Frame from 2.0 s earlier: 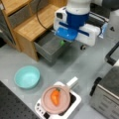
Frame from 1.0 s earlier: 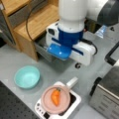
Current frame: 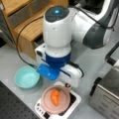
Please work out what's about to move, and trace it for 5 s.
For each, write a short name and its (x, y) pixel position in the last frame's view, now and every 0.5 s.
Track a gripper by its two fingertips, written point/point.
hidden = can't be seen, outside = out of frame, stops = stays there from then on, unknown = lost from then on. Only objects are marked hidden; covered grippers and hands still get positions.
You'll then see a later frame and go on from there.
gripper: (51, 76)/(66, 85) (50, 81)/(64, 91) (49, 84)/(63, 94) (50, 89)/(63, 100) (50, 91)/(63, 102) (49, 91)/(62, 102) (49, 93)/(61, 104) (48, 93)/(61, 104) (50, 94)/(60, 103) (52, 96)/(57, 101) (51, 95)/(57, 100)

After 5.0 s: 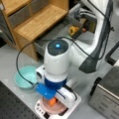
orange pepper: (55, 98) (55, 97) (55, 95) (56, 89) (59, 81) (60, 74) (60, 69) (61, 64) (62, 58) (64, 52) (63, 47)
gripper: (51, 95)/(57, 100) (52, 94)/(58, 99) (52, 93)/(58, 98) (53, 87)/(59, 92) (56, 77)/(62, 82) (56, 70)/(64, 74) (55, 66)/(64, 67) (56, 64)/(65, 63) (56, 57)/(64, 54) (58, 54)/(65, 50) (58, 48)/(64, 43)

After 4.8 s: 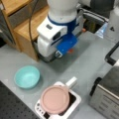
orange pepper: (65, 48) (61, 44) (58, 42) (57, 39) (57, 37) (55, 35) (54, 35) (55, 42) (55, 44) (55, 44) (53, 48)
gripper: (59, 51)/(65, 46) (56, 47)/(62, 42) (54, 45)/(60, 40) (53, 42)/(58, 38) (55, 41)/(60, 37) (52, 38)/(56, 34) (50, 38)/(55, 34) (51, 45)/(56, 42) (51, 46)/(56, 42) (51, 45)/(55, 42) (48, 45)/(56, 39)

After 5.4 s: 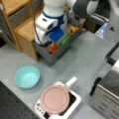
gripper: (46, 45)/(56, 38) (46, 45)/(56, 38) (43, 41)/(56, 36) (44, 27)/(60, 27) (50, 27)/(67, 31) (55, 26)/(71, 32) (59, 27)/(74, 33) (63, 28)/(77, 36) (64, 28)/(78, 37) (65, 28)/(79, 37) (67, 29)/(81, 38)

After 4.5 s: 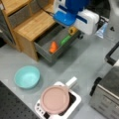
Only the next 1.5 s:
gripper: (65, 28)/(79, 37) (67, 29)/(81, 38) (68, 30)/(82, 38) (69, 30)/(83, 38)

